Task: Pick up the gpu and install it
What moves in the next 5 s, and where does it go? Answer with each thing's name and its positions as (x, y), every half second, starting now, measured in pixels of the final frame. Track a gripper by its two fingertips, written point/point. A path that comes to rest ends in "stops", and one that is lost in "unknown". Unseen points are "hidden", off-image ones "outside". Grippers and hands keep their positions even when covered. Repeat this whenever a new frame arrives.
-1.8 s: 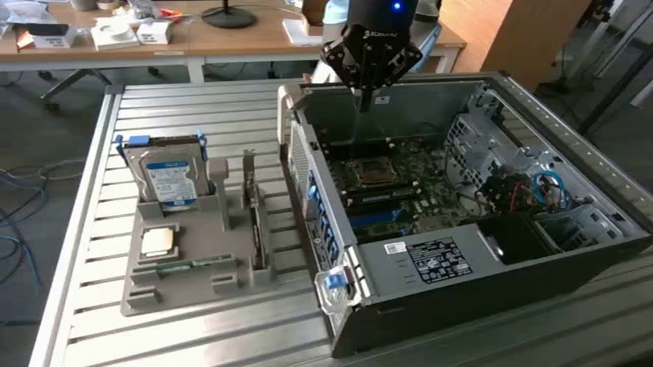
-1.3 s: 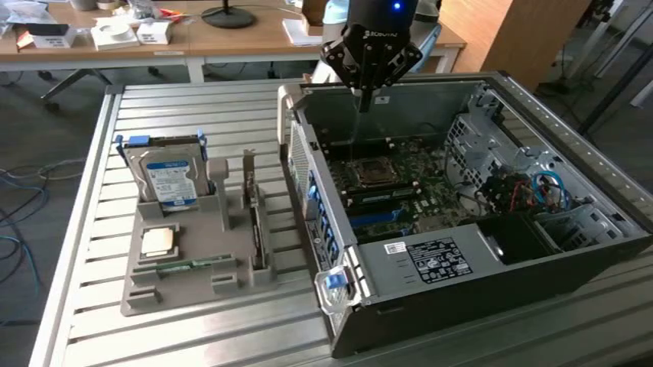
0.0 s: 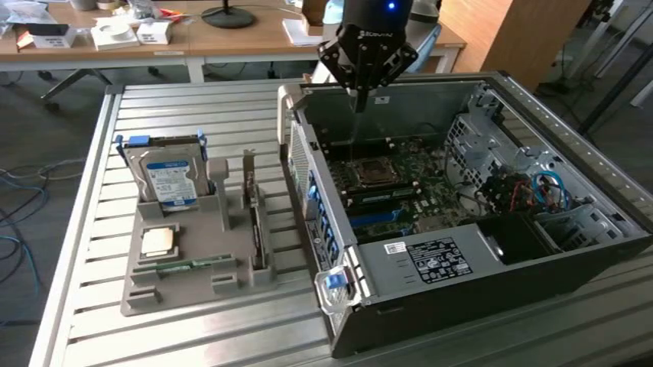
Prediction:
gripper: (358, 107)/(358, 107) (351, 108)/(351, 108) (343, 109)/(342, 109) (333, 110)/(333, 110) (323, 111)/(323, 111) (314, 112)/(314, 112) (303, 113)/(303, 113) (291, 114)/(290, 114) (278, 115)/(278, 115) (264, 117)/(263, 117) (254, 118)/(254, 118)

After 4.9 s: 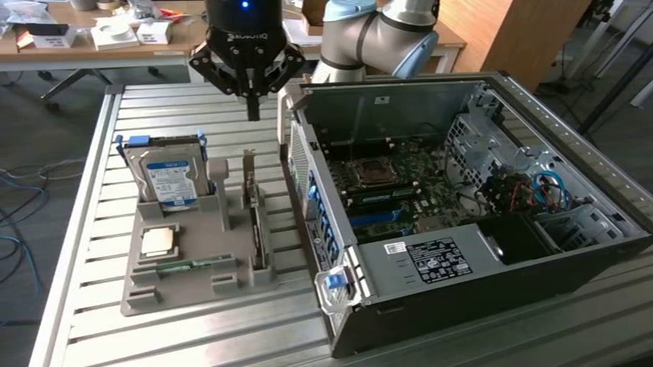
gripper: (255, 118)/(254, 118) (254, 118)/(254, 118) (253, 119)/(253, 119) (253, 123)/(253, 123) (253, 129)/(252, 129) (253, 135)/(253, 135) (254, 140)/(253, 141) (254, 145)/(253, 145) stops

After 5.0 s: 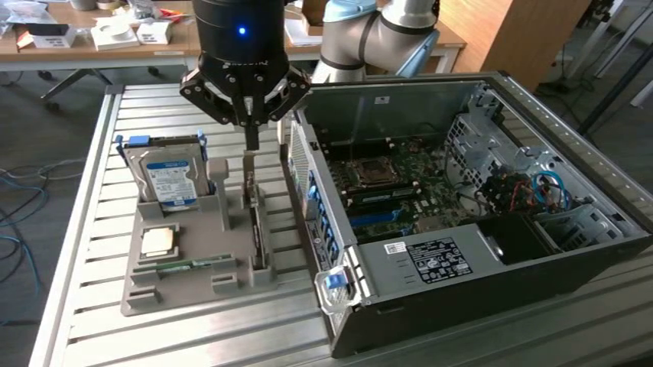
gripper: (254, 147)/(253, 147) (259, 147)/(248, 147) (264, 146)/(242, 148) (265, 149)/(243, 150) (265, 154)/(243, 156) (265, 159)/(244, 161) (266, 164)/(245, 166) (266, 167)/(245, 169) stops

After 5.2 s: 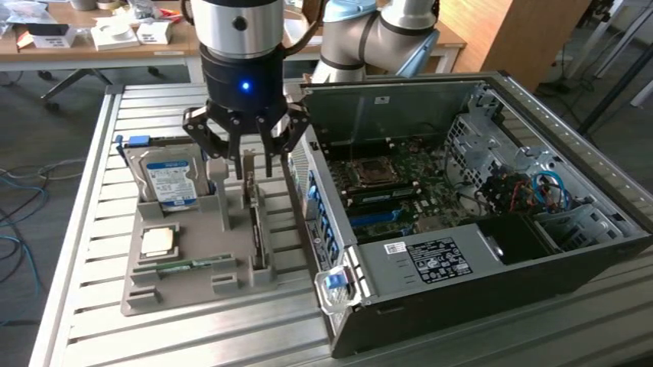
gripper: (269, 173)/(243, 175) (269, 178)/(244, 180) (269, 182)/(244, 185) (270, 187)/(245, 189) (270, 191)/(245, 194) (270, 195)/(246, 198) (270, 199)/(246, 202) (270, 203)/(247, 206) (270, 204)/(247, 207) (271, 207)/(247, 210) (271, 210)/(248, 213)

